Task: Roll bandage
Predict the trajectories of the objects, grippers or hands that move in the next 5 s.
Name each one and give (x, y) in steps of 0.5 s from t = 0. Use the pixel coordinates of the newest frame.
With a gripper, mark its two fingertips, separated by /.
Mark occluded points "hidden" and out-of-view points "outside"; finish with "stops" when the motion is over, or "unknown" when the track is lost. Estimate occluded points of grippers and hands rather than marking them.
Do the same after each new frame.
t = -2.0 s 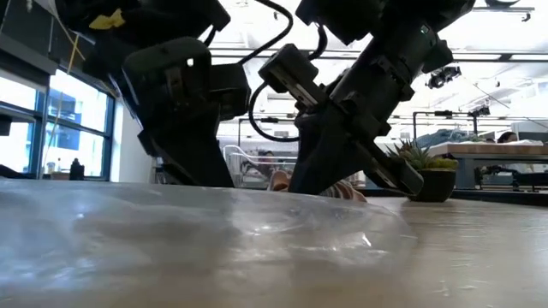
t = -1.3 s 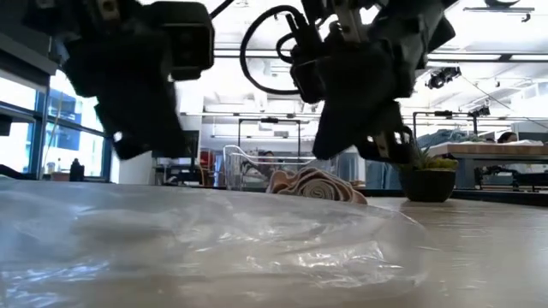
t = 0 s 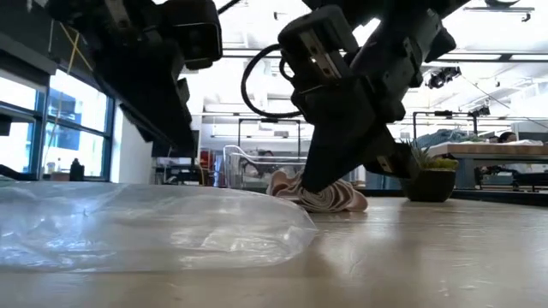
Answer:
clear plastic zip bag: (144, 228) (144, 228) (144, 228) (144, 228) (144, 228) (142, 228) (134, 229) (128, 229) (129, 230) (130, 230) (136, 231)
robot's left gripper: (193, 150)/(193, 150) (199, 154)/(199, 154) (212, 166)/(212, 166) (189, 164)/(189, 164) (182, 161)/(182, 161) (171, 160)/(171, 160) (188, 161)/(188, 161) (222, 194)/(226, 184) (245, 179)/(243, 172) (266, 194)/(267, 194) (276, 198)/(276, 198)
robot's right gripper: (307, 189)/(308, 191) (295, 185)/(317, 205) (315, 176)/(316, 178) (315, 181)/(315, 181) (284, 197)/(284, 197) (295, 210)/(295, 210) (297, 223)/(297, 223) (293, 223)/(293, 223) (288, 223)/(288, 223) (292, 225)/(292, 225) (296, 226)/(296, 226)

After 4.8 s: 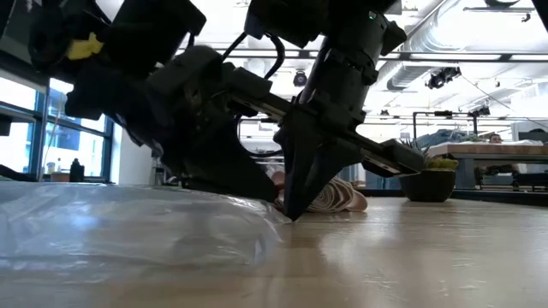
clear plastic zip bag: (130, 230) (144, 233) (223, 248) (152, 234) (142, 229) (142, 229) (142, 229) (142, 229) (135, 229) (113, 225) (97, 223)
robot's left gripper: (277, 196)/(277, 195) (262, 218)/(262, 218) (237, 235)/(237, 235) (177, 204)/(177, 204) (185, 128)/(185, 128) (193, 117)/(193, 117) (182, 112)/(182, 112) (192, 116)/(192, 116) (182, 205)/(182, 205) (141, 227)/(141, 227) (120, 225)/(120, 225)
robot's right gripper: (296, 226)/(296, 226) (297, 226)/(297, 226) (304, 228)/(304, 228) (278, 219)/(278, 219) (272, 211)/(272, 211) (261, 205)/(261, 205) (265, 193)/(265, 193) (284, 150)/(284, 150) (278, 148)/(278, 148) (267, 160)/(269, 162) (278, 151)/(301, 179)

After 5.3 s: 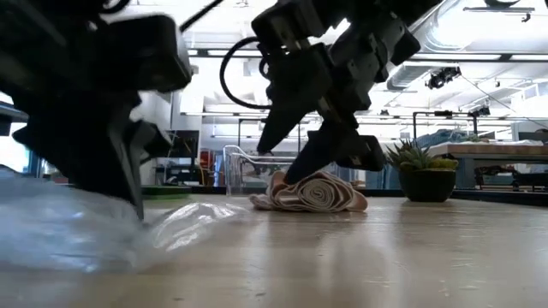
clear plastic zip bag: (94, 223) (96, 221) (98, 219) (96, 216) (100, 213) (104, 210) (106, 210) (109, 207) (111, 204) (152, 163) (199, 106)
robot's left gripper: (142, 222)/(142, 222) (145, 251)/(145, 251) (144, 247)/(144, 247) (147, 245)/(147, 245) (148, 244)/(148, 244) (149, 244)/(149, 244) (150, 244)/(150, 244) (157, 240)/(157, 240) (159, 240)/(159, 240) (124, 133)/(121, 124) outside
robot's right gripper: (263, 153)/(285, 181) (263, 165)/(283, 191) (242, 200)/(271, 226) (225, 180)/(247, 202) (211, 164)/(230, 186) (212, 165)/(231, 185) (216, 169)/(235, 189) (220, 172)/(230, 183) (219, 171)/(220, 171) (217, 162)/(217, 162) outside

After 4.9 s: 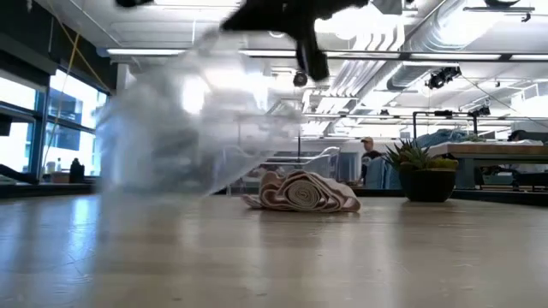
clear plastic zip bag: (193, 121) (223, 44) (261, 53) (254, 39) (242, 29) (240, 28) (240, 33) (253, 42) (269, 51) (274, 49) (278, 45)
robot's right gripper: (222, 30)/(222, 30) outside outside outside outside outside outside outside outside outside outside

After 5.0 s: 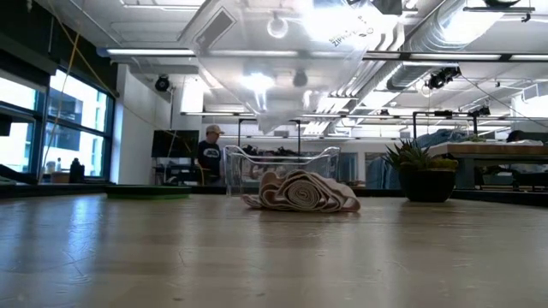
clear plastic zip bag: (278, 45) (279, 44) (279, 37) (270, 25) (208, 69) (85, 188) (60, 212) (60, 212) (60, 212) (60, 212) (81, 216)
robot's left gripper: outside outside outside outside outside (161, 5)/(160, 5) outside outside outside outside outside
robot's right gripper: outside outside outside outside outside outside (314, 10)/(317, 47) (305, 25)/(306, 65) (296, 34)/(300, 70) (334, 35)/(333, 42) (412, 55)/(412, 55)

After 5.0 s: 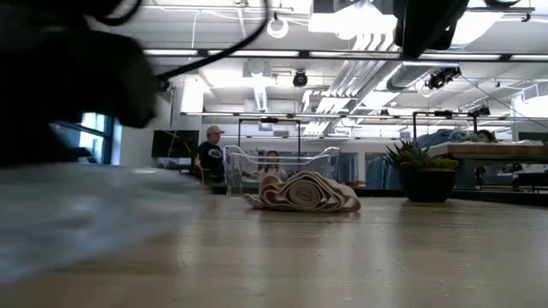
clear plastic zip bag: (81, 216) (368, 224) (368, 224) (370, 225) (345, 219) (304, 204) (295, 15) hidden hidden hidden hidden
rolled beige bandage: (303, 192) (303, 192) (303, 192) (303, 192) (306, 192) (312, 192) stops
robot's left gripper: outside (222, 150)/(222, 150) (98, 126)/(98, 126) (67, 125)/(67, 125) (81, 119)/(81, 119) (110, 98)/(110, 97) outside outside outside outside outside
robot's right gripper: (412, 55)/(412, 55) (422, 37)/(422, 37) (367, 126)/(381, 147) (365, 181)/(383, 205) (366, 182)/(382, 213) (366, 200)/(368, 202) outside outside outside outside outside

